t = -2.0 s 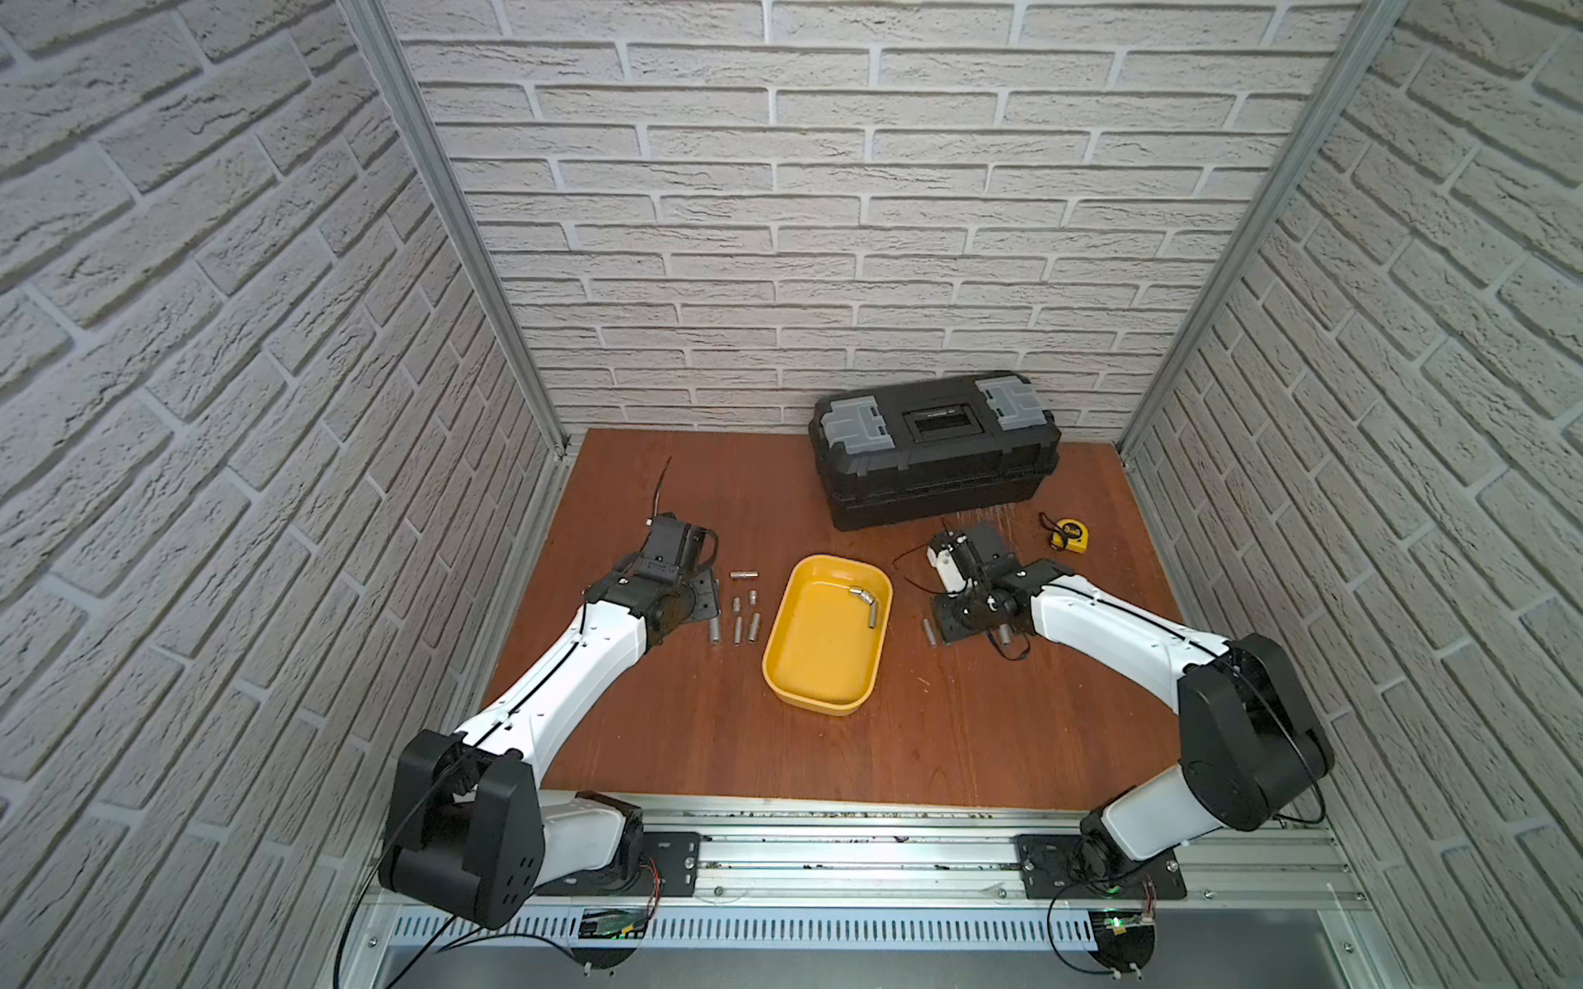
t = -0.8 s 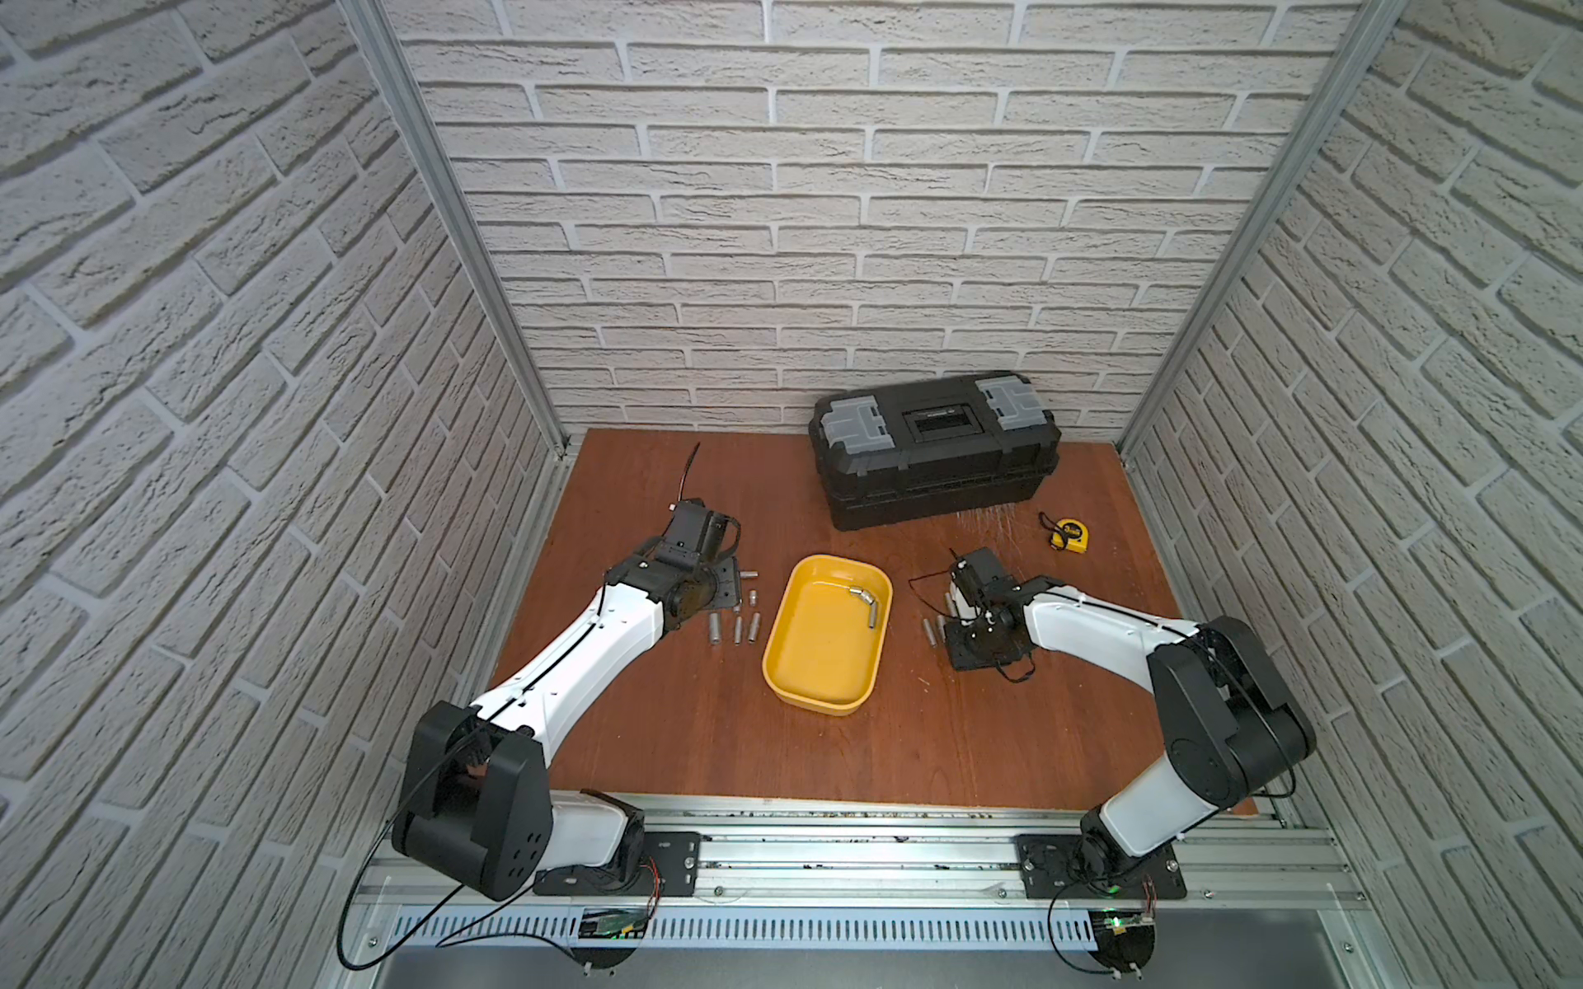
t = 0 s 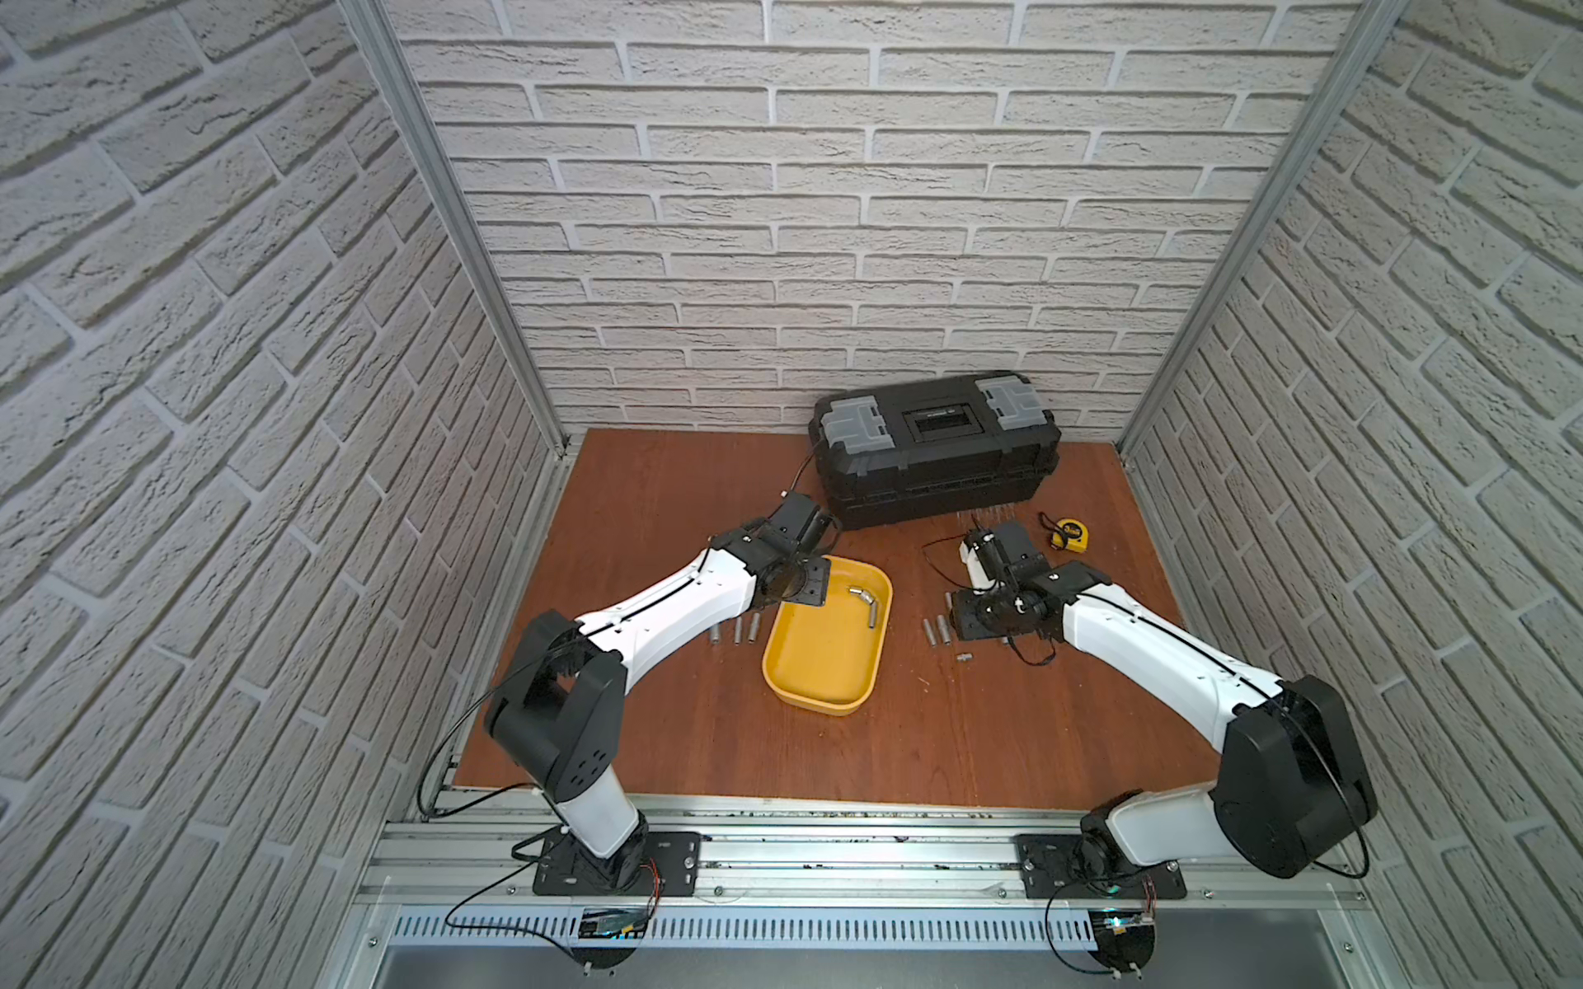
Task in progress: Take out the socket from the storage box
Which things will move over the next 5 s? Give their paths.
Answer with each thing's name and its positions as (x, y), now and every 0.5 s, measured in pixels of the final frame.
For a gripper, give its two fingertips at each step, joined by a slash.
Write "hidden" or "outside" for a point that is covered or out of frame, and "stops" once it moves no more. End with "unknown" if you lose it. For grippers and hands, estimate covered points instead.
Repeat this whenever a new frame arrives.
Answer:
left gripper: (799, 598)/(819, 601) (831, 593)/(851, 595) (842, 591)/(862, 594) (846, 591)/(866, 596) (848, 594)/(865, 598) (849, 596)/(864, 599) (847, 595)/(859, 597) (810, 591)/(823, 593) (724, 636)/(737, 636) (712, 660)/(725, 660) (712, 660)/(725, 660)

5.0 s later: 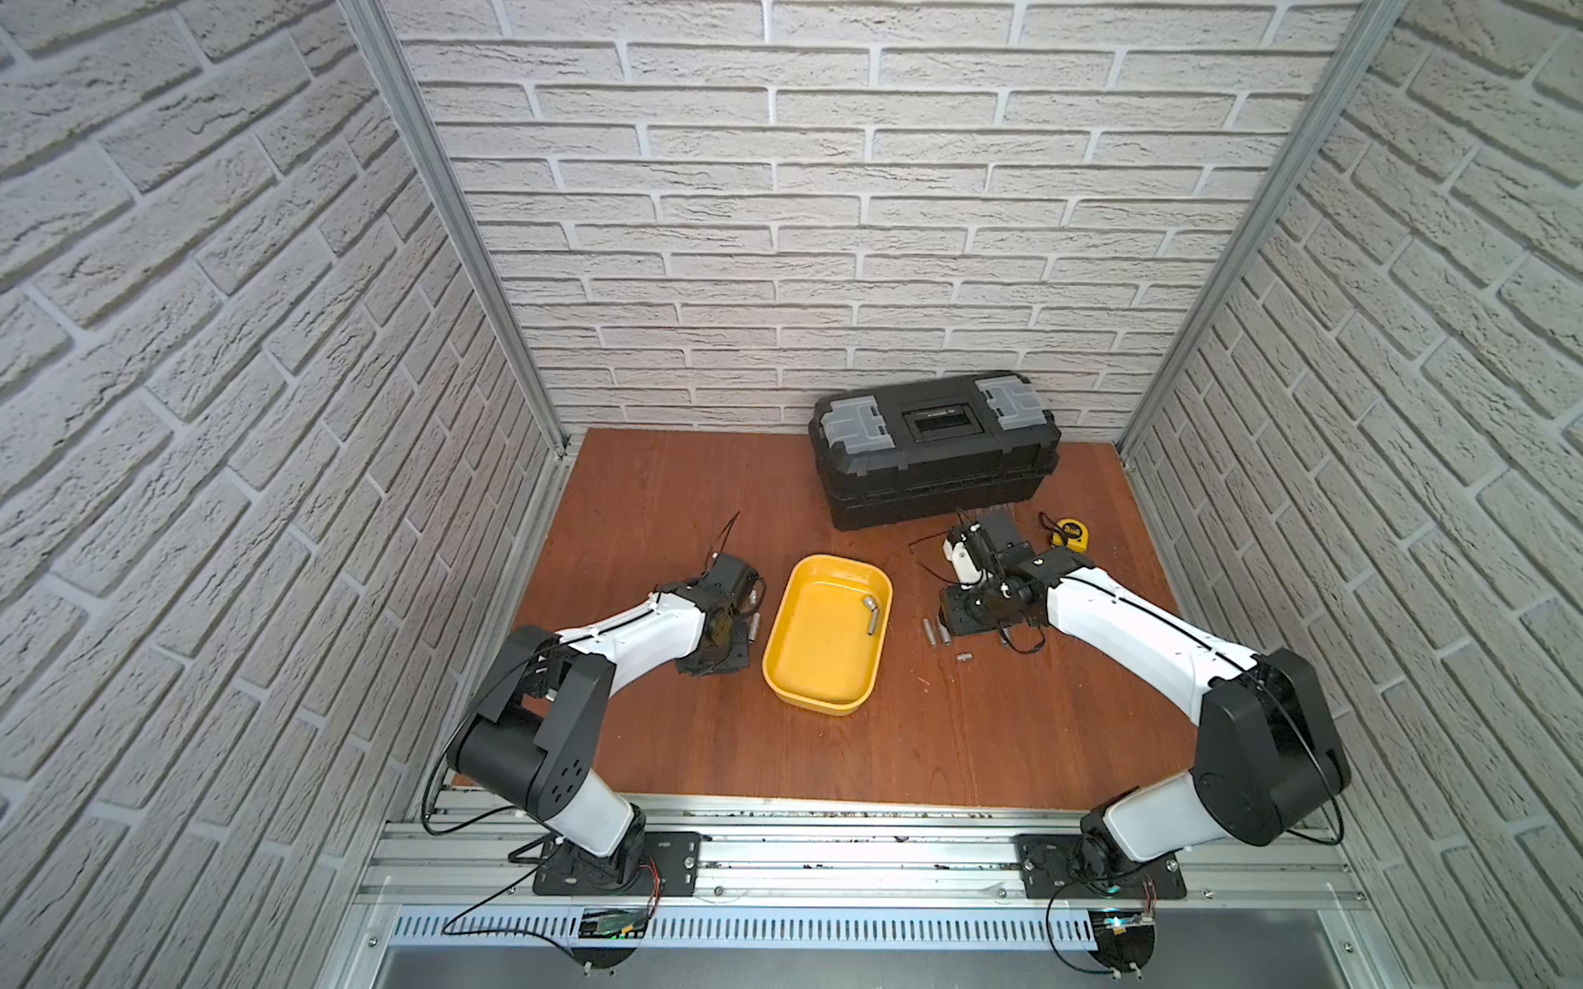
left gripper: (712, 660)/(725, 660) (707, 660)/(727, 660) (707, 643)/(727, 643) (695, 641)/(715, 641) (696, 647)/(716, 647) (697, 650)/(717, 650) (697, 650)/(717, 650) (697, 650)/(717, 650) (697, 650)/(717, 650) (697, 630)/(717, 630) (749, 616)/(767, 608)
right gripper: (950, 630)/(970, 626) (950, 628)/(970, 623) (888, 593)/(905, 586) (851, 610)/(867, 600) (848, 615)/(866, 605) (850, 614)/(867, 604) (853, 615)/(870, 605) (855, 618)/(869, 610) (856, 616)/(866, 608) (851, 603)/(861, 596) (930, 613)/(942, 611)

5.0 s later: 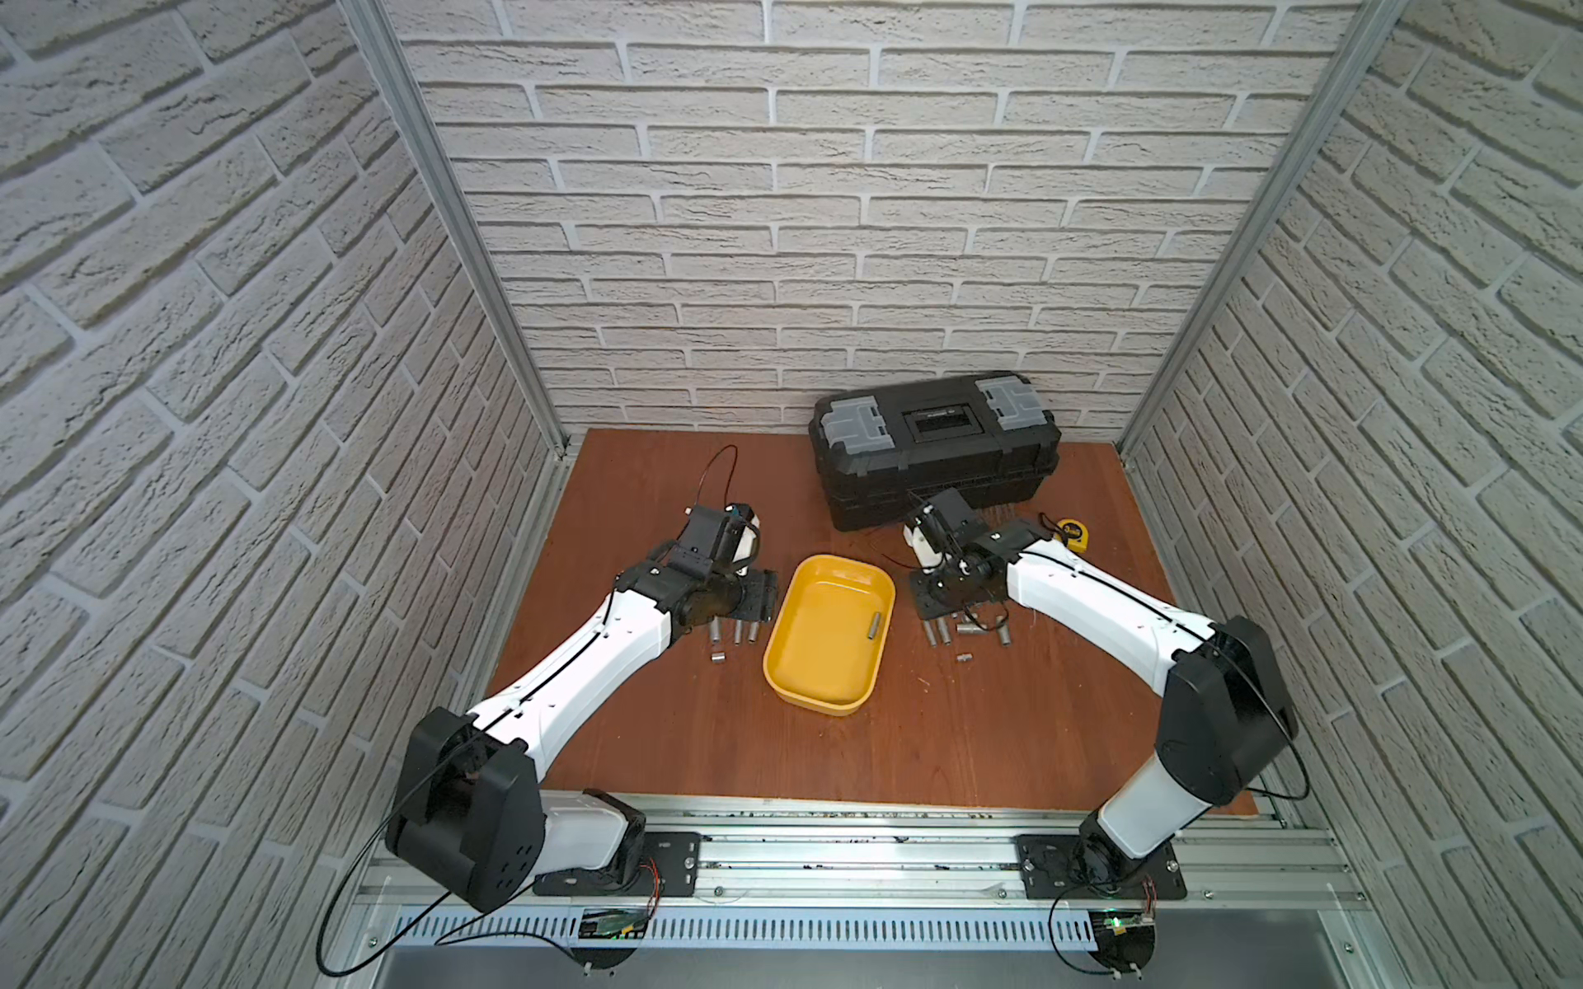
left gripper: (749, 616)/(767, 608) (816, 623)/(834, 611) (830, 632)/(845, 618) (841, 639)/(853, 625) (847, 643)/(855, 629) (854, 647)/(861, 631) (857, 651)/(865, 634) (863, 645)/(871, 628) stops
right gripper: (930, 613)/(942, 611) (970, 650)/(982, 648) (977, 655)/(989, 654) stops

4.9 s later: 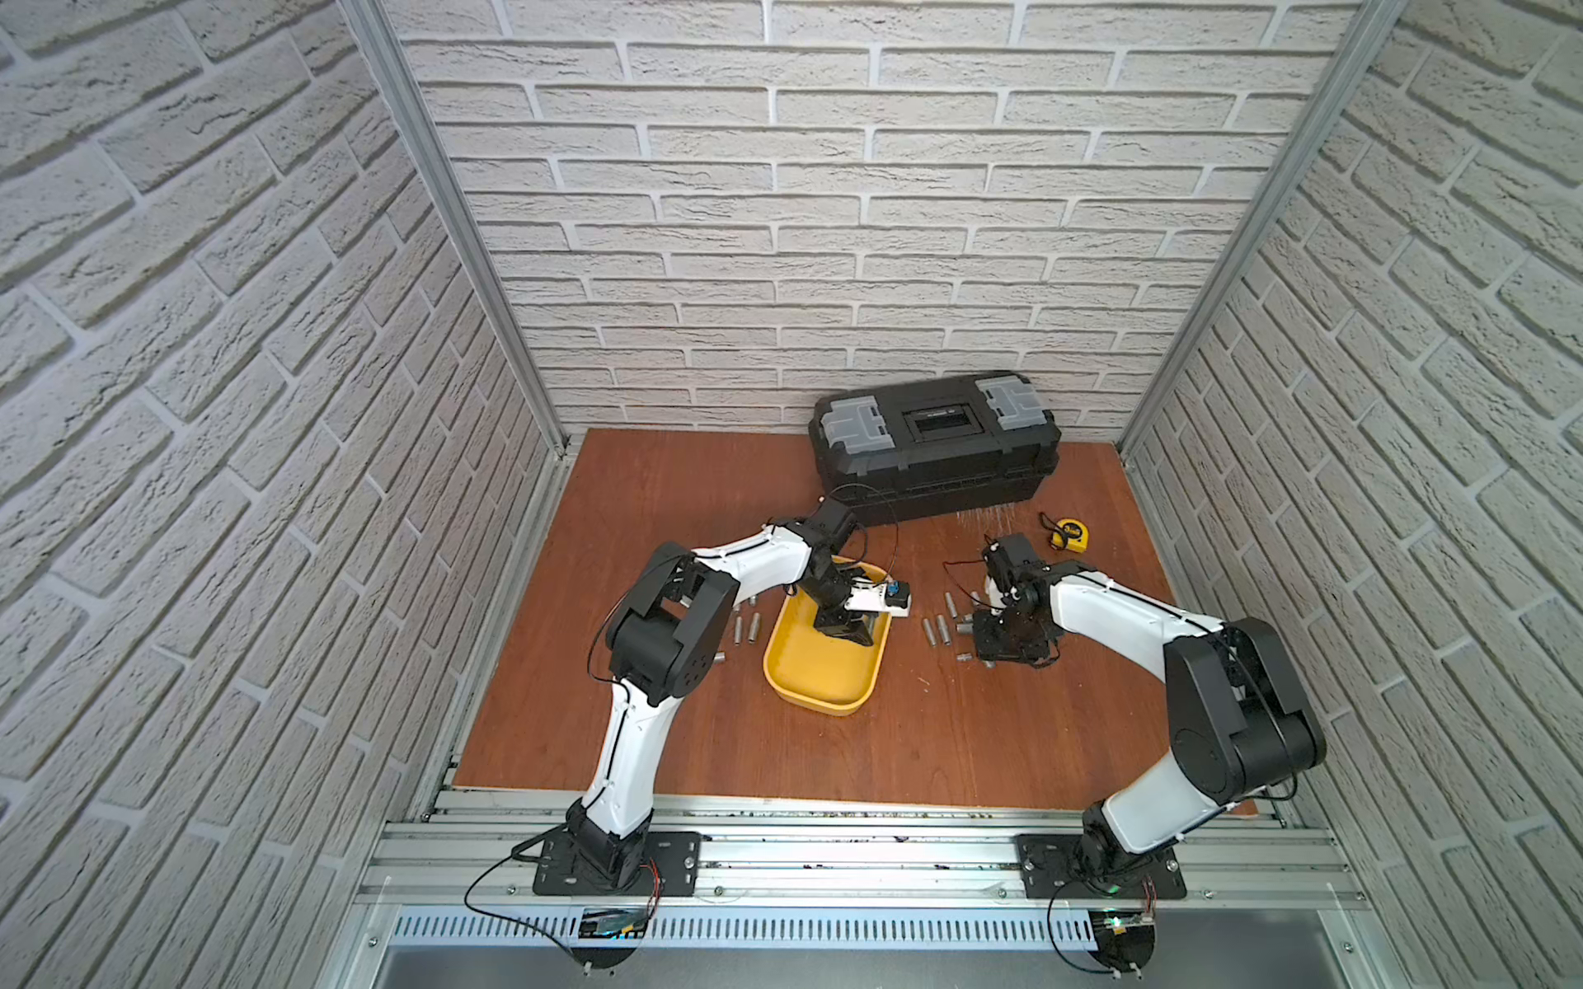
long metal socket: (871, 628) (838, 612) (758, 610) (694, 624) (690, 639) stops
left gripper: (866, 640)/(871, 630) (837, 620)/(842, 610) (756, 616)/(763, 608) (691, 629)/(701, 622) (686, 645)/(696, 638) (689, 655)/(699, 647) (687, 661)/(704, 649) (681, 648)/(701, 635) (688, 616)/(712, 596) (702, 626)/(727, 603) (710, 638)/(735, 613)
right gripper: (980, 655)/(999, 655) (982, 653)/(1001, 653) (978, 649)/(998, 649) (977, 648)/(997, 648) (980, 649)/(1000, 649) (984, 650)/(1004, 650) (984, 649)/(1004, 650) (978, 644)/(998, 646) (947, 650)/(967, 653) (883, 653)/(903, 655) (876, 650)/(890, 653)

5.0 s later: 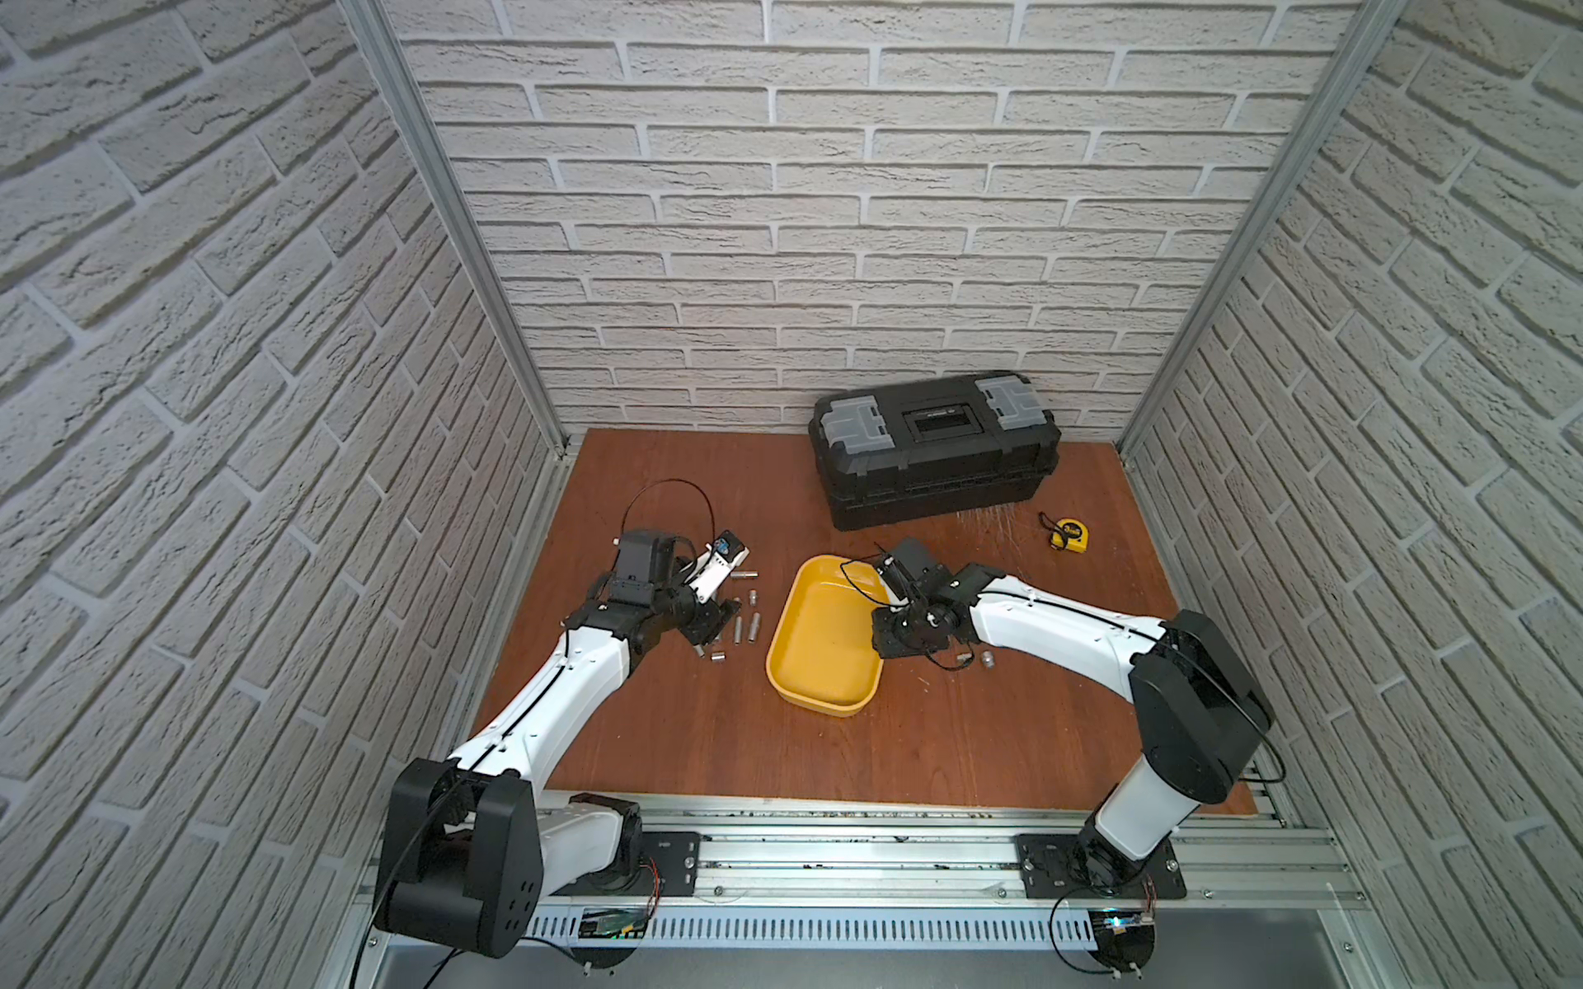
yellow plastic tray: (831, 635) (842, 649) (852, 663) (863, 677) (861, 654) (853, 640) stops
left gripper: (710, 638)/(735, 613) (712, 640)/(735, 616) (713, 641)/(736, 618) (715, 643)/(737, 621) (715, 647)/(737, 623) (712, 645)/(732, 618) (702, 635)/(715, 603) (680, 626)/(683, 588) stops
right gripper: (876, 650)/(890, 653) (885, 649)/(898, 650) (894, 649)/(905, 648) (903, 648)/(913, 645) (901, 636)/(911, 634) (893, 633)/(903, 630) (888, 626)/(908, 626) (997, 633)/(997, 596) (1019, 635)/(1022, 598) (999, 618)/(1002, 581) (999, 618)/(1002, 581)

